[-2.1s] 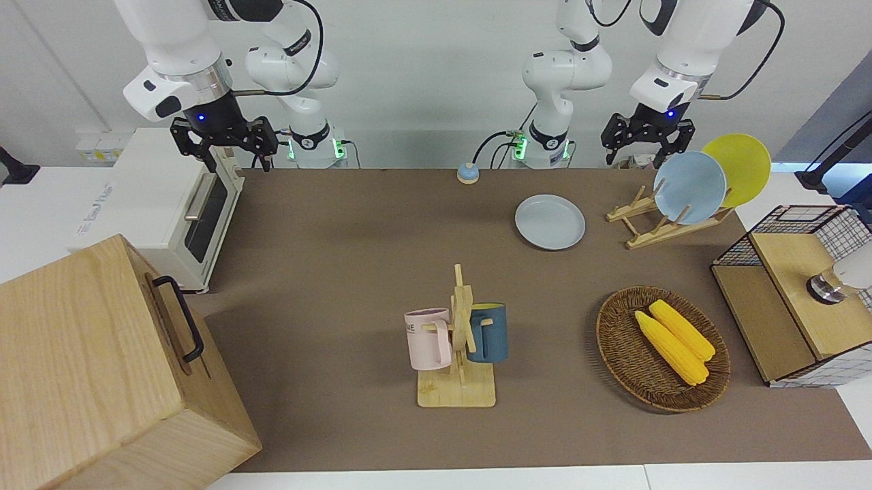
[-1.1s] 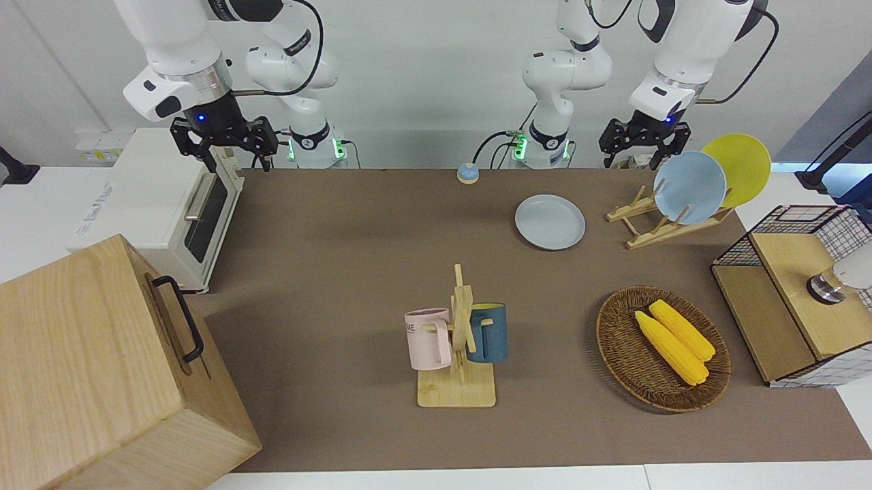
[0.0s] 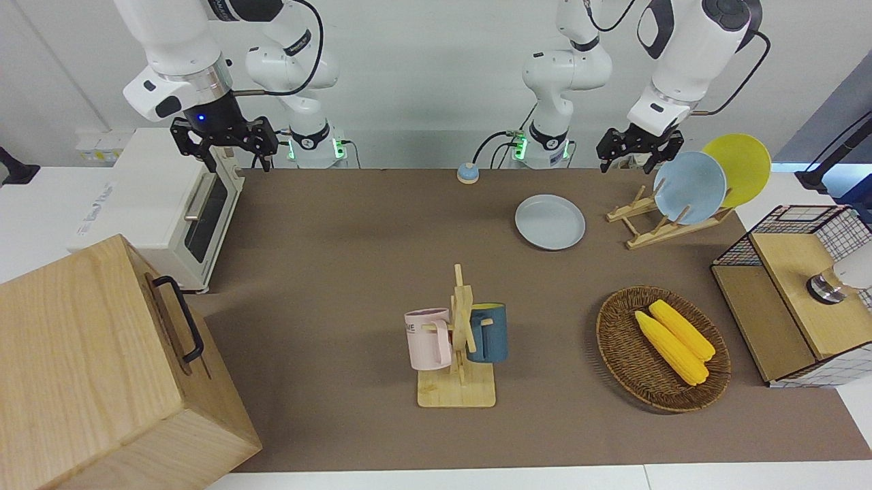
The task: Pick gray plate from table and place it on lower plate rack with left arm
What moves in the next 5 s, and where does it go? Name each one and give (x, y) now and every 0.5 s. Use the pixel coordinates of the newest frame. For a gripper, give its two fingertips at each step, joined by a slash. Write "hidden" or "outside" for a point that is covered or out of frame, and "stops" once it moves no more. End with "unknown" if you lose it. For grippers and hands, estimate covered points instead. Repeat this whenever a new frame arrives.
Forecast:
robot's left gripper: (601, 174)/(639, 175) (590, 185)/(627, 185) (581, 198)/(616, 198) (577, 206)/(610, 205) (574, 211)/(607, 210) (571, 217)/(603, 217) (569, 224)/(601, 223) (566, 229)/(598, 228) (563, 231)/(594, 231) (566, 234)/(588, 234) (574, 234)/(578, 234)

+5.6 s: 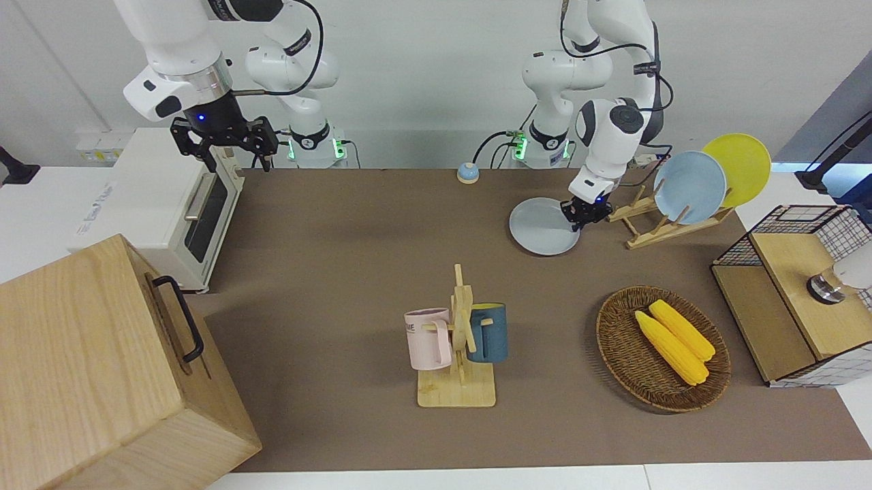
gray plate: (545, 226) (549, 216) (552, 207) (557, 195) (576, 179) (618, 166) (628, 165) (637, 173) (645, 182) (650, 189) (649, 195)
robot's left gripper: (574, 232)/(577, 232) (581, 218)/(581, 218) (588, 202)/(588, 202) (596, 182)/(597, 182) (623, 170)/(623, 170) (658, 148)/(658, 148) (662, 140)/(663, 139) (666, 142)/(667, 142) (670, 149)/(670, 149) (672, 157)/(672, 157) (667, 168)/(667, 167)

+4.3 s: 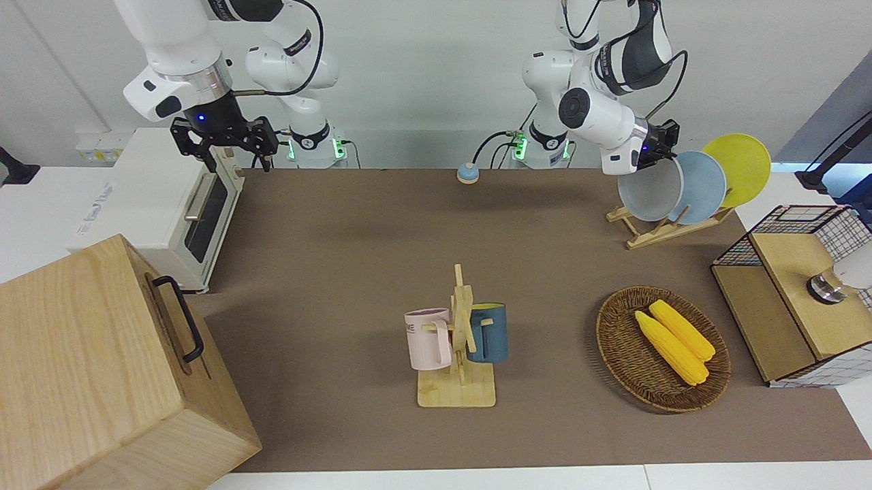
gray plate: (650, 186) (650, 191) (648, 201) stops
robot's left gripper: (673, 153)/(673, 153) (669, 162)/(669, 162) (666, 171)/(666, 171) (663, 177)/(663, 176) (661, 180)/(664, 177) (647, 192)/(671, 167) (642, 194)/(670, 164) (620, 193)/(654, 167) (587, 185)/(625, 169) (569, 176)/(610, 170) (566, 166)/(610, 167)

